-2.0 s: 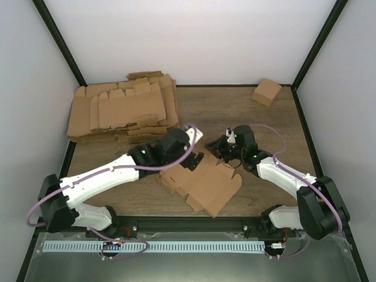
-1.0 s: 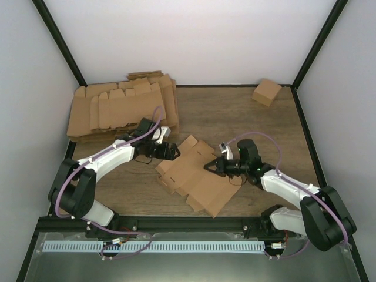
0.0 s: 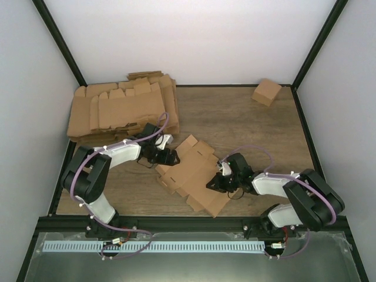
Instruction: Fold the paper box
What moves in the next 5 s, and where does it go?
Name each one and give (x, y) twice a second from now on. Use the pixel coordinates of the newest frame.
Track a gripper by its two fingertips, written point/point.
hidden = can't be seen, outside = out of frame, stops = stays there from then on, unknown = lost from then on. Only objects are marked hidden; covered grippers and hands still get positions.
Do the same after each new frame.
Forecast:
brown cardboard box blank: (199, 176) (197, 176) (197, 166) (196, 164) (197, 166) (197, 167) (197, 168) (196, 166) (195, 165) (195, 167) (195, 169)
robot's left gripper: (165, 160)/(179, 161) (172, 162)/(176, 163) (179, 152)/(179, 153) (178, 153)/(178, 153) (178, 156)/(178, 156) (178, 158)/(178, 158) (178, 158)/(179, 159) (173, 150)/(190, 165) (171, 147)/(187, 153) (178, 153)/(189, 157) (179, 154)/(188, 159)
robot's right gripper: (207, 186)/(207, 186) (204, 186)/(204, 186) (203, 176)/(204, 176) (206, 153)/(209, 156) (204, 133)/(208, 139) (198, 131)/(203, 139) (194, 142)/(196, 145) (192, 141)/(192, 142) (191, 141)/(191, 141) (191, 143)/(191, 144) (191, 145)/(192, 145)

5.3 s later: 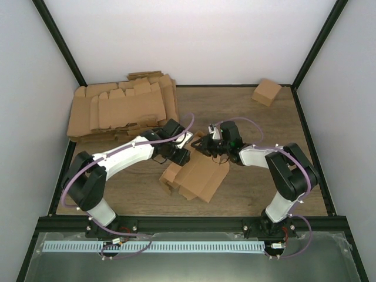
brown cardboard box blank: (196, 169) (197, 173) (198, 173) (199, 174) (200, 176) (200, 183) (199, 187) stops
robot's left gripper: (179, 155)/(189, 160) (179, 156)/(188, 161) (179, 156)/(188, 162) (180, 156)/(189, 162) (183, 155)/(191, 162) (185, 156)/(192, 164) (188, 158)/(193, 163) (188, 157)/(194, 164) (188, 162)/(188, 162) (190, 163)/(190, 164) (193, 167)/(193, 168)
robot's right gripper: (191, 145)/(193, 147) (199, 143)/(203, 146) (206, 140)/(211, 142) (207, 131)/(211, 132) (205, 130)/(207, 131) (204, 145)/(208, 146) (205, 148)/(209, 149) (206, 149)/(210, 150) (207, 151)/(211, 152) (205, 149)/(212, 152) (205, 153)/(210, 156)

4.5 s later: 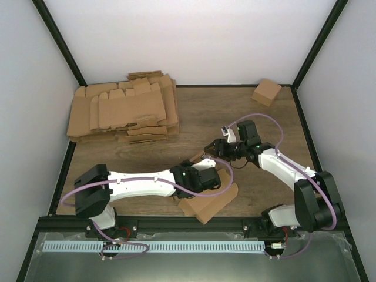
robot's left gripper: (190, 163)/(190, 164) (193, 167)/(193, 168) (196, 171)/(197, 172) (201, 170)/(209, 184) (202, 154)/(219, 170) (190, 153)/(202, 162) (193, 162)/(199, 167) (194, 164)/(199, 168) stops
robot's right gripper: (205, 149)/(212, 153) (205, 153)/(210, 156) (207, 157)/(210, 158) (208, 161)/(211, 162) (208, 161)/(211, 162) (208, 160)/(211, 161) (208, 161)/(212, 162) (208, 161)/(213, 162) (215, 155)/(222, 156) (224, 150)/(231, 151) (219, 138)/(228, 142)

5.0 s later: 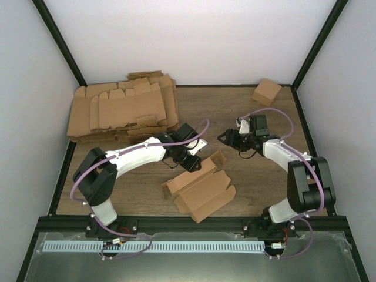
robot's left gripper: (195, 165)/(199, 168) (195, 165)/(200, 168) (196, 165)/(200, 168) (196, 165)/(200, 168) (196, 165)/(200, 168) (196, 165)/(200, 168) (194, 162)/(199, 164) (191, 158)/(195, 159) stops
robot's right gripper: (218, 138)/(227, 142) (216, 149)/(223, 154) (214, 151)/(223, 157) (213, 153)/(222, 160) (212, 154)/(220, 162) (213, 151)/(222, 158) (211, 148)/(219, 154) (208, 146)/(216, 152) (215, 145)/(223, 147) (215, 147)/(215, 147) (215, 152)/(216, 152)

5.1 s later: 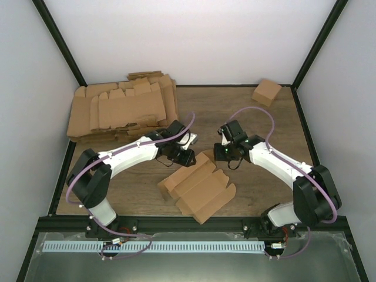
robot's right gripper: (215, 155)/(215, 155) (211, 153)/(212, 153) (208, 153)/(209, 153) (209, 158)/(210, 158) (206, 166)/(207, 167) (198, 172)/(208, 175) (201, 167)/(213, 170) (212, 157)/(224, 160) (220, 146)/(226, 150) (215, 156)/(217, 158) (215, 165)/(217, 167)

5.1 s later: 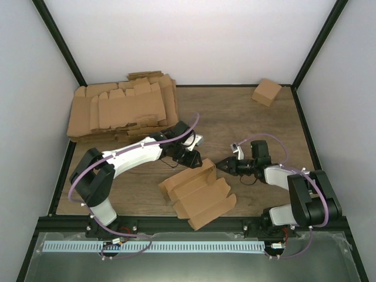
robot's right gripper: (215, 166)/(218, 167) (215, 166)/(220, 166) (218, 166)/(226, 164) (216, 169)/(222, 167) (216, 172)/(221, 169) (216, 175)/(219, 173) (216, 175)/(219, 173) (220, 166)/(227, 165) (215, 166)/(222, 166) (213, 175)/(218, 173) (212, 178)/(217, 174)

